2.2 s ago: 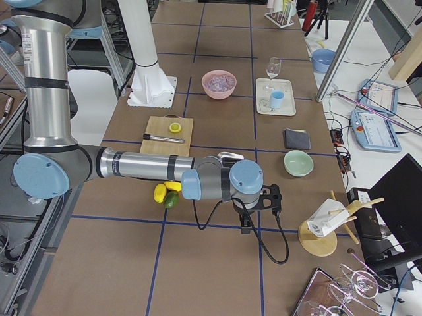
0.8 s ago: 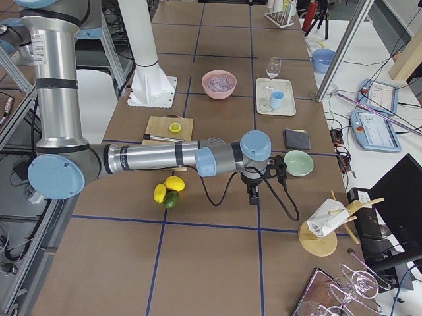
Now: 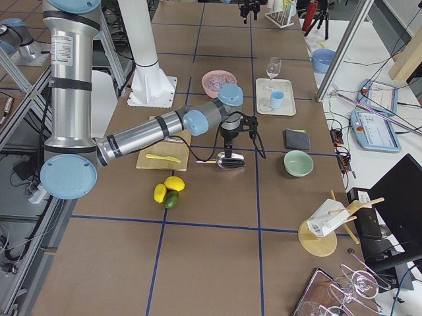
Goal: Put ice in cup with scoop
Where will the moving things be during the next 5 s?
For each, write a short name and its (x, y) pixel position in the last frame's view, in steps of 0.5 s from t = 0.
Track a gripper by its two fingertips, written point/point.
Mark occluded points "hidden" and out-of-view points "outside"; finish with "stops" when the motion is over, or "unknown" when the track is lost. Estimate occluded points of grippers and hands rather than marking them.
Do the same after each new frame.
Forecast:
metal scoop: (225, 161) (225, 161) (225, 161) (225, 161) (225, 160) (225, 158) (234, 143) (246, 123) (246, 117) (245, 111) (244, 104)
robot's left gripper: (255, 21)/(246, 25) (252, 28)/(242, 30) (249, 33)/(240, 35) (249, 34)/(239, 36) (248, 35)/(239, 37) (248, 35)/(239, 37) (249, 34)/(239, 36) (250, 34)/(240, 36) (250, 35)/(240, 36) (250, 37)/(239, 39) (247, 44)/(236, 44)
robot's right gripper: (229, 139)/(229, 157) (212, 147)/(212, 163) (204, 153)/(205, 169) (206, 155)/(206, 170) (206, 159)/(206, 167) (206, 160)/(206, 164) (214, 144)/(215, 148) (226, 126)/(226, 130) (230, 129)/(231, 132) (235, 125)/(238, 127) (230, 113)/(233, 114)

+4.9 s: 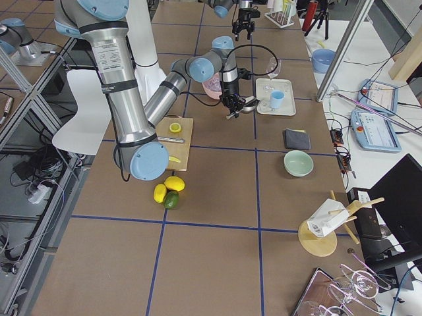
metal scoop: (245, 107) (238, 98) (232, 89) (228, 84) (228, 83) (222, 82) (219, 81) stops
robot's left gripper: (248, 42)/(237, 43) (243, 52)/(231, 52) (234, 64)/(221, 63) (227, 73)/(213, 72) (227, 75)/(213, 74) stops
robot's right gripper: (233, 116)/(236, 117) (222, 107)/(225, 108) (220, 94)/(224, 94) (222, 91)/(226, 91) (222, 88)/(226, 88) (219, 85)/(223, 85) (215, 85)/(219, 85) (215, 81)/(219, 81) (217, 81)/(221, 81) (214, 82)/(218, 82) (214, 84)/(218, 84)

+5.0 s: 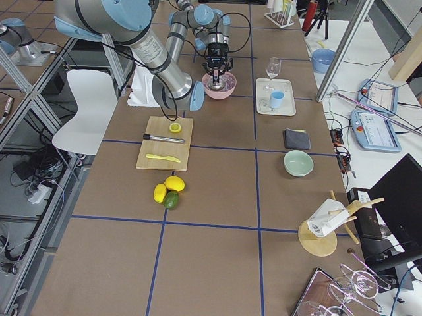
metal scoop: (216, 82) (216, 84) (216, 86) (217, 87) (219, 88) (220, 88) (221, 89) (222, 89) (224, 89) (229, 87) (233, 85)
robot's right gripper: (214, 84)/(218, 84) (213, 90)/(216, 90) (213, 92)/(217, 92) (215, 94)/(219, 94) (216, 96)/(220, 96) (216, 97)/(220, 97) (217, 97)/(221, 97) (218, 97)/(222, 97) (220, 99)/(223, 99) (222, 100)/(225, 100) (226, 95)/(229, 96)

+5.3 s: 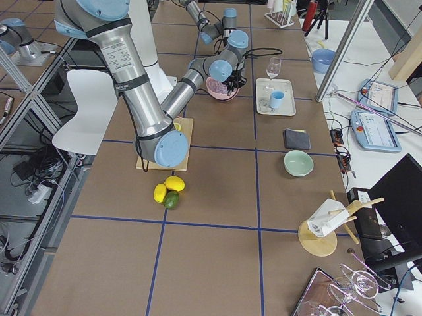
metal scoop: (235, 84) (246, 79) (256, 75) (262, 77) (265, 85) (266, 88) (264, 87) stops
robot's left gripper: (236, 70)/(222, 70) (249, 55)/(236, 57) (264, 32)/(252, 37) (268, 9)/(259, 16) outside/(259, 5) stops
robot's right gripper: (228, 90)/(232, 91) (236, 87)/(240, 88) (243, 86)/(246, 88) (246, 87)/(249, 89) (249, 92)/(252, 94) (251, 92)/(253, 94) (249, 89)/(251, 91) (249, 86)/(251, 87) (249, 86)/(251, 88) (249, 84)/(251, 86) (249, 81)/(251, 83)

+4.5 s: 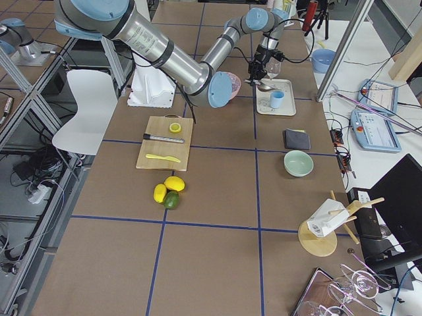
metal scoop: (262, 85) (262, 84) (261, 83) (260, 84) (256, 86) (249, 102) (241, 121) (236, 136) (231, 149) (228, 155) (224, 161)
robot's right gripper: (249, 85)/(251, 86) (249, 82)/(251, 83) (248, 81)/(250, 83) (246, 80)/(248, 81) (241, 85)/(243, 86) (236, 99)/(238, 101) (223, 121)/(225, 124) (213, 130)/(214, 133) (211, 149)/(211, 152) (207, 158)/(206, 161) (203, 161)/(202, 165)

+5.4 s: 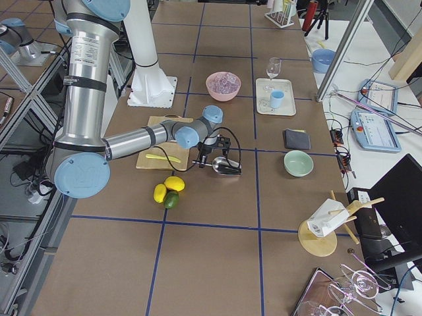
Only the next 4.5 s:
robot's left gripper: outside/(259, 7) outside/(260, 7) (263, 0)/(257, 8) (252, 0)/(247, 6) outside outside outside outside outside outside
robot's right gripper: (202, 163)/(201, 167) (205, 155)/(203, 168) (219, 151)/(219, 166) (221, 167)/(225, 185) (219, 188)/(225, 209) (228, 193)/(232, 215) (239, 190)/(240, 213) stops

